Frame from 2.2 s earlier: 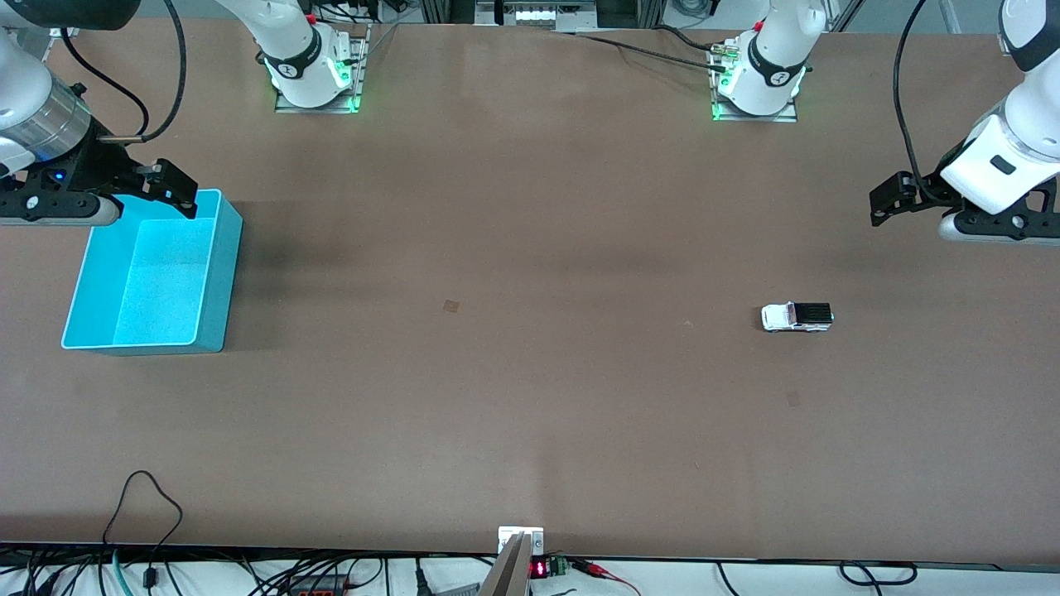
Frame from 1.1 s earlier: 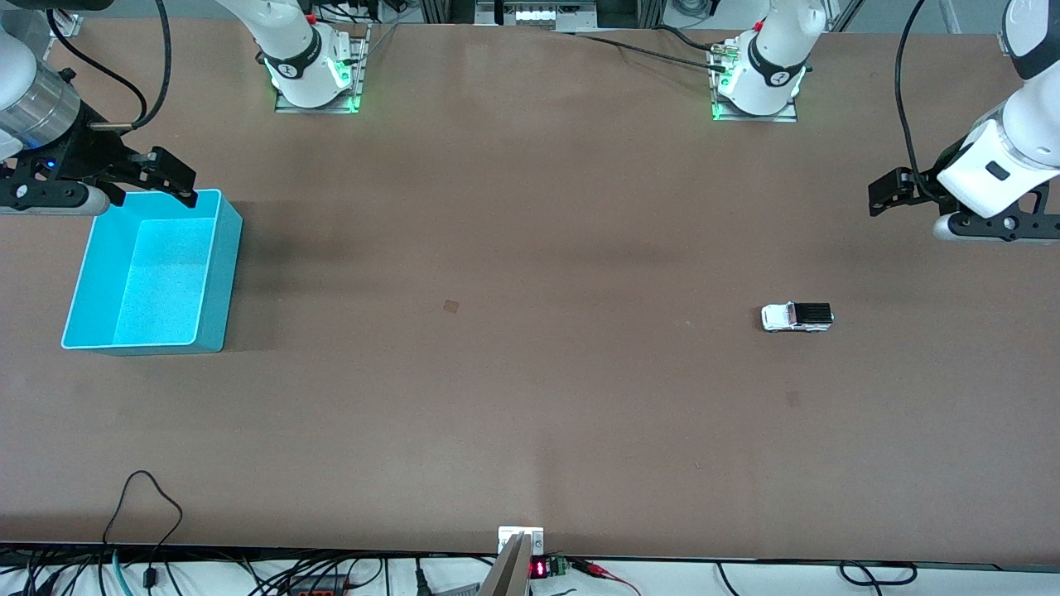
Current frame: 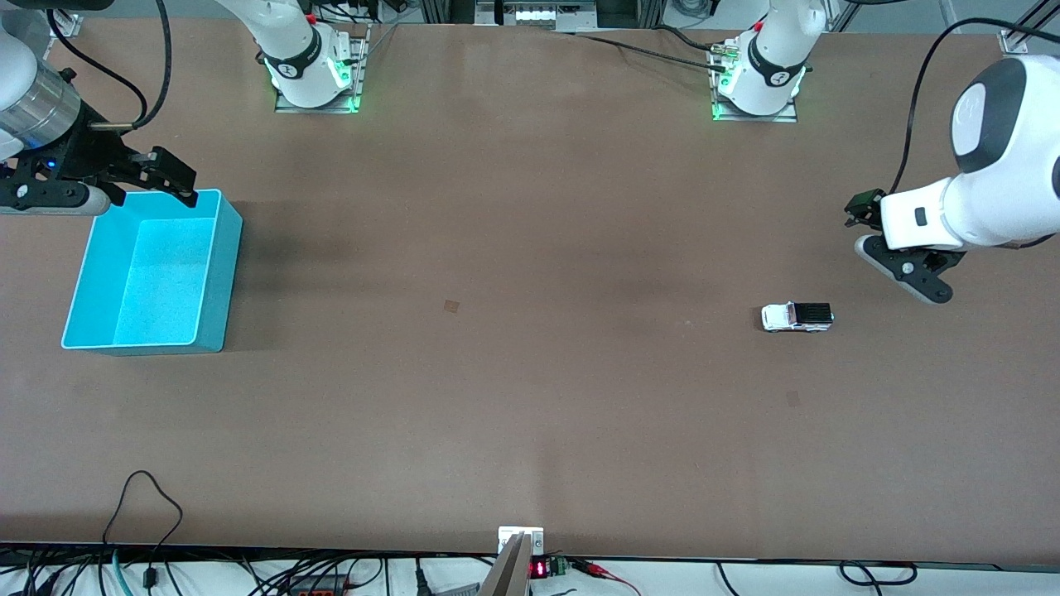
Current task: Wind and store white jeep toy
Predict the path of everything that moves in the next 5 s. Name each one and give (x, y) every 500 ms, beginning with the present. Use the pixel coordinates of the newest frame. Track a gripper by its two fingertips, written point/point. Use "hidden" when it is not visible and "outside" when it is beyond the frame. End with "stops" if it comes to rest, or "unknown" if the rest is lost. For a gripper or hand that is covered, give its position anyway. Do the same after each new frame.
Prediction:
white jeep toy: (797, 316) (797, 316) (797, 316) (797, 316) (797, 316) (797, 316) (797, 316) (797, 316) (801, 316) (826, 317) (874, 320)
robot's left gripper: (852, 222)/(899, 255) (848, 243)/(882, 285) (846, 250)/(874, 294) (842, 256)/(866, 301) (829, 264)/(848, 310) (803, 283)/(812, 326) (806, 294)/(815, 335) (803, 306)/(807, 328) (804, 306)/(807, 328) (834, 307)/(837, 329) (887, 310)/(890, 332)

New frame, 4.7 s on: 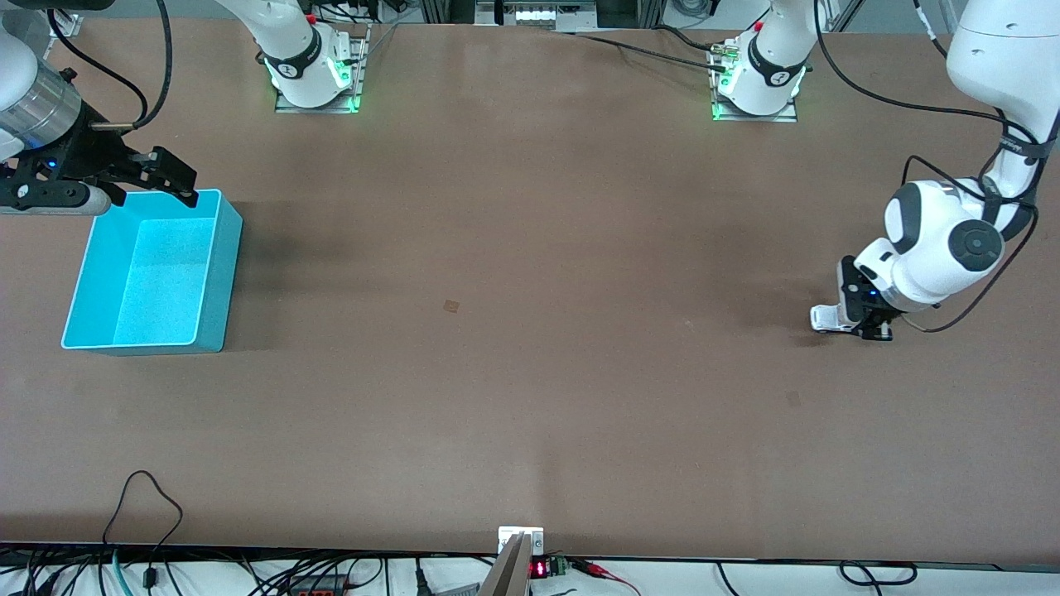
white jeep toy: (845, 318) (892, 321) (908, 321) (909, 321) (911, 321) (911, 321) (921, 320) (916, 316) (911, 312) (894, 310) (831, 314)
robot's left gripper: (853, 308)/(856, 330) (902, 310)/(906, 332) (919, 309)/(925, 331) (919, 309)/(925, 331) (919, 309)/(925, 331) (921, 310)/(927, 331) (931, 309)/(936, 330) (933, 309)/(938, 330) (913, 291)/(918, 326) (926, 289)/(929, 330) (941, 287)/(944, 333)

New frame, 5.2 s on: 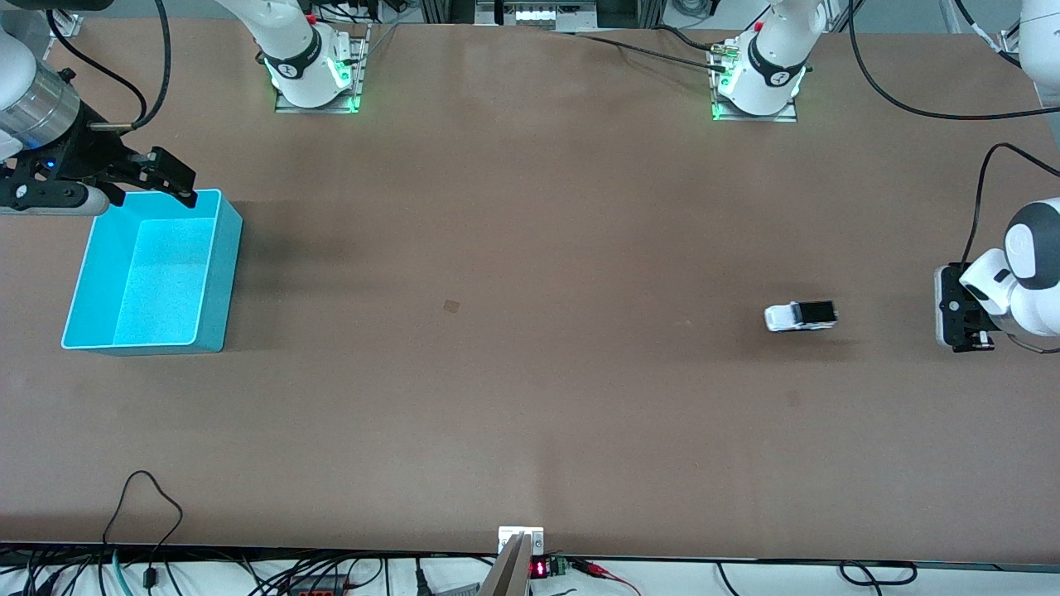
white jeep toy: (800, 316) (674, 324) (514, 334) (346, 344) (255, 348) (240, 349) stops
robot's left gripper: (940, 284)/(943, 331) (939, 270)/(944, 320) (938, 260)/(947, 310) (932, 248)/(951, 300) (921, 241)/(948, 291) (902, 230)/(944, 272) (874, 240)/(934, 261) (883, 241)/(947, 250) (874, 231)/(937, 241) stops
robot's right gripper: (125, 199)/(190, 200) (124, 199)/(190, 201) (124, 200)/(189, 201) (126, 203)/(192, 204) (127, 203)/(192, 205) (139, 215)/(202, 217) (154, 256)/(212, 242) (170, 330)/(206, 290) (209, 373)/(227, 330) (220, 376)/(237, 333) (227, 372)/(243, 330)

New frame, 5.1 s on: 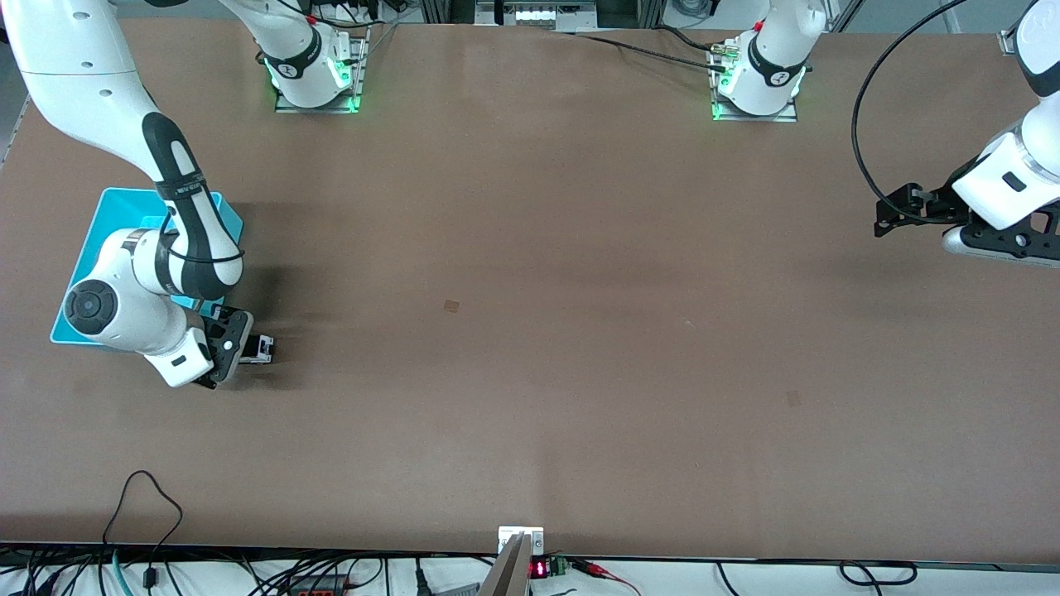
white jeep toy: (240, 349) (240, 353) (239, 364) (209, 362) (163, 332) (154, 294) (162, 262) (167, 255) (172, 250) stops
robot's right gripper: (227, 372)/(243, 330) (234, 364)/(242, 339) (236, 383)/(244, 358) (193, 370)/(211, 347) (136, 334)/(162, 319) (139, 292)/(165, 290) (145, 260)/(170, 263) (157, 252)/(180, 255) (158, 247)/(180, 250) (156, 246)/(181, 249) (138, 249)/(180, 254)

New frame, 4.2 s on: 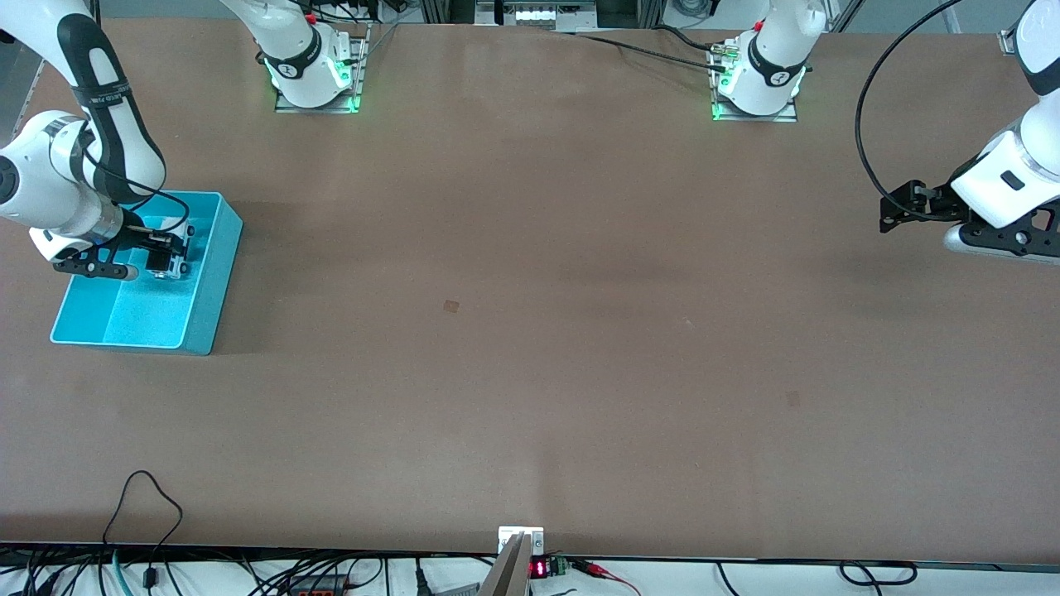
robot's right gripper: (157, 247)/(179, 249) (146, 245)/(185, 249) (130, 253)/(175, 257) (121, 246)/(173, 243) (88, 254)/(149, 251) (72, 245)/(132, 244) (103, 239)/(165, 235) (69, 240)/(138, 236) (77, 216)/(146, 215) (89, 207)/(156, 205) (91, 209)/(158, 206)

